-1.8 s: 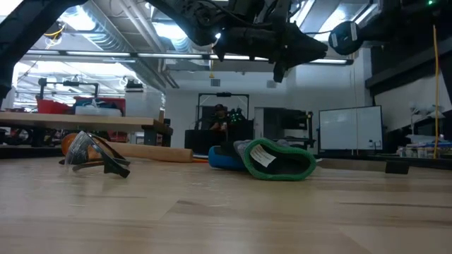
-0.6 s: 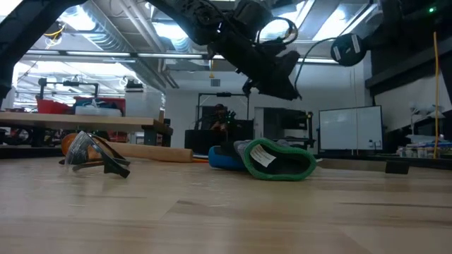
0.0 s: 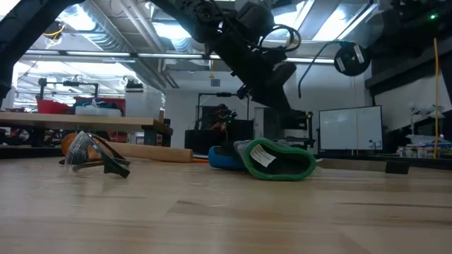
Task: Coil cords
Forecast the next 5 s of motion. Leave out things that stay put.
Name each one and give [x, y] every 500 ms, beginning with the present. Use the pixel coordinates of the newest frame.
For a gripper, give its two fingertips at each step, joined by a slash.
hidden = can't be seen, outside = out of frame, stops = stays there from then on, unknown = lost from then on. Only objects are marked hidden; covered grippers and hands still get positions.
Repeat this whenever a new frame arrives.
black spool of green wire: [352, 59] [352, 61] [352, 63] [352, 66] [352, 65] [351, 64] [350, 61] [346, 51] [343, 42] [324, 48] [305, 61]
robot's left gripper: [286, 111]/[289, 111] [296, 109]/[299, 108] [310, 92]/[313, 92] [322, 76]/[326, 75] [322, 54]/[326, 53] [321, 55]/[325, 54] [322, 55]/[323, 55] [314, 60]/[314, 60] [301, 87]/[301, 87] [320, 72]/[320, 72] [325, 70]/[325, 70]
robot's right gripper: [365, 58]/[365, 58] [367, 63]/[367, 63] [366, 64]/[366, 64] [366, 64]/[366, 64] [365, 64]/[365, 64] [364, 62]/[364, 62] [364, 61]/[364, 61] [363, 57]/[363, 57] [357, 44]/[357, 44] [336, 36]/[336, 36] [309, 58]/[309, 58]

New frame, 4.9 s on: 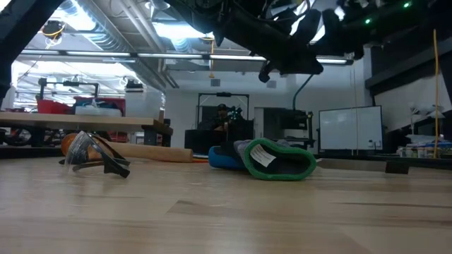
black spool of green wire: [306, 56] [302, 81] [308, 95] [324, 94] [334, 75] [336, 61] [336, 55] [342, 56] [355, 58] [359, 56] [360, 56]
robot's left gripper: [325, 70]/[325, 70] [326, 71]/[326, 71] [322, 75]/[323, 75] [314, 83]/[314, 83] [317, 77]/[317, 77] [321, 71]/[322, 71] [318, 78]/[324, 74] [317, 78]/[323, 75] [316, 79]/[322, 75] [303, 100]/[309, 97] [285, 83]/[291, 79]
robot's right gripper: [312, 52]/[312, 52] [309, 78]/[309, 78] [315, 93]/[315, 93] [333, 92]/[333, 92] [342, 68]/[342, 68] [341, 54]/[341, 54] [341, 50]/[341, 50] [348, 53]/[348, 53] [363, 55]/[363, 55] [367, 51]/[367, 51] [367, 52]/[367, 52]

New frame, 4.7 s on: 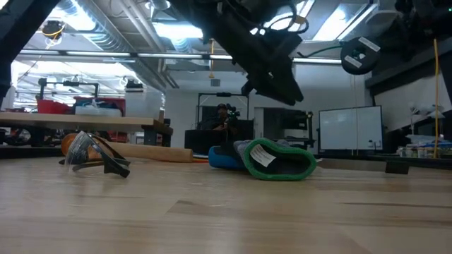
black spool of green wire: [360, 56] [359, 56] [359, 54] [358, 49] [357, 46] [356, 44] [346, 42] [329, 40] [313, 38] [295, 61] [292, 71]
robot's left gripper: [296, 104]/[302, 101] [289, 61]/[294, 56] [300, 40]/[305, 34] [301, 40]/[307, 34] [300, 42]/[306, 37] [300, 43]/[303, 41] [301, 43]/[301, 42] [303, 54]/[303, 54] [314, 67]/[314, 67] stops
robot's right gripper: [367, 52]/[367, 52] [367, 52]/[367, 52] [367, 50]/[367, 50] [364, 42]/[364, 42] [364, 42]/[364, 42] [364, 38]/[364, 38] [364, 38]/[364, 38] [356, 21]/[356, 21] [323, 33]/[323, 33] [298, 56]/[298, 56] [298, 74]/[298, 74]

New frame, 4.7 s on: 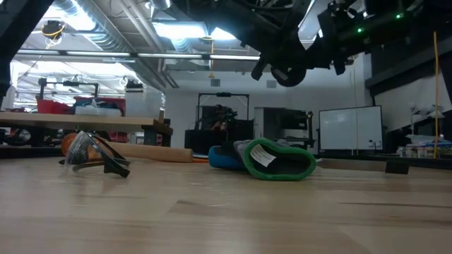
black spool of green wire: [288, 70] [295, 71] [302, 73] [308, 73] [310, 70] [313, 71] [320, 66] [330, 71] [341, 83] [349, 93] [340, 90]
robot's left gripper: [317, 64]/[317, 64] [317, 65]/[317, 65] [320, 60]/[320, 60] [323, 53]/[323, 53] [324, 48]/[324, 48] [325, 49]/[325, 49] [329, 42]/[329, 42] [332, 32]/[332, 32] [330, 17]/[330, 16] [323, 21]/[323, 21] [318, 13]/[318, 13]
robot's right gripper: [295, 64]/[295, 64] [299, 75]/[299, 75] [312, 72]/[312, 72] [313, 72]/[313, 72] [313, 71]/[313, 71] [316, 73]/[316, 73] [322, 72]/[322, 72] [326, 69]/[326, 69] [340, 82]/[340, 82] [342, 85]/[342, 85] [341, 86]/[341, 86]

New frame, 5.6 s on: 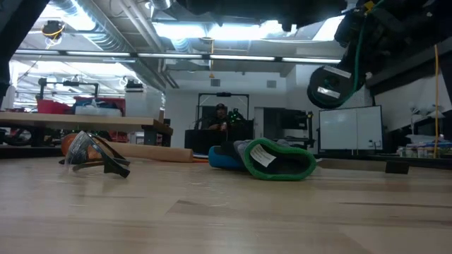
black spool of green wire: [331, 87] [317, 80] [304, 74] [296, 64] [295, 61] [295, 60] [293, 59] [291, 56] [289, 54] [285, 47] [288, 43]
robot's left gripper: [343, 9]/[347, 4] outside outside outside outside outside [342, 6]/[342, 6] [322, 15]/[324, 13] [322, 20]/[327, 13] [322, 20]/[327, 13] [320, 22]/[320, 22]
robot's right gripper: [328, 81]/[328, 81] [318, 68]/[318, 68] [304, 69]/[304, 69] [295, 59]/[295, 59] [294, 56]/[294, 56] [293, 55]/[293, 55] [297, 53]/[297, 53] [296, 61]/[296, 61] [291, 48]/[291, 49] [289, 41]/[289, 41] [288, 39]/[288, 39]

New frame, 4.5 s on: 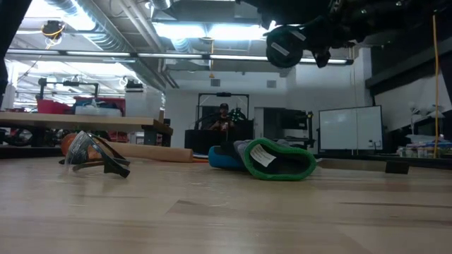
black spool of green wire: [285, 47] [288, 43] [288, 36] [285, 24] [282, 11] [280, 6] [278, 13] [277, 20] [286, 20] [295, 20] [302, 15]
robot's left gripper: [322, 20]/[327, 13] [320, 22]/[320, 22] [302, 15]/[302, 15] [297, 20]/[297, 20] [302, 14]/[302, 14] [310, 4]/[310, 4] outside outside outside [276, 11]/[286, 11] [252, 36]/[261, 37]
robot's right gripper: [289, 41]/[289, 41] [288, 39]/[288, 39] [299, 30]/[299, 30] [310, 9]/[310, 9] outside [287, 2]/[287, 2] [284, 11]/[284, 11] [284, 16]/[284, 16] [288, 19]/[288, 19] [301, 23]/[301, 23] outside

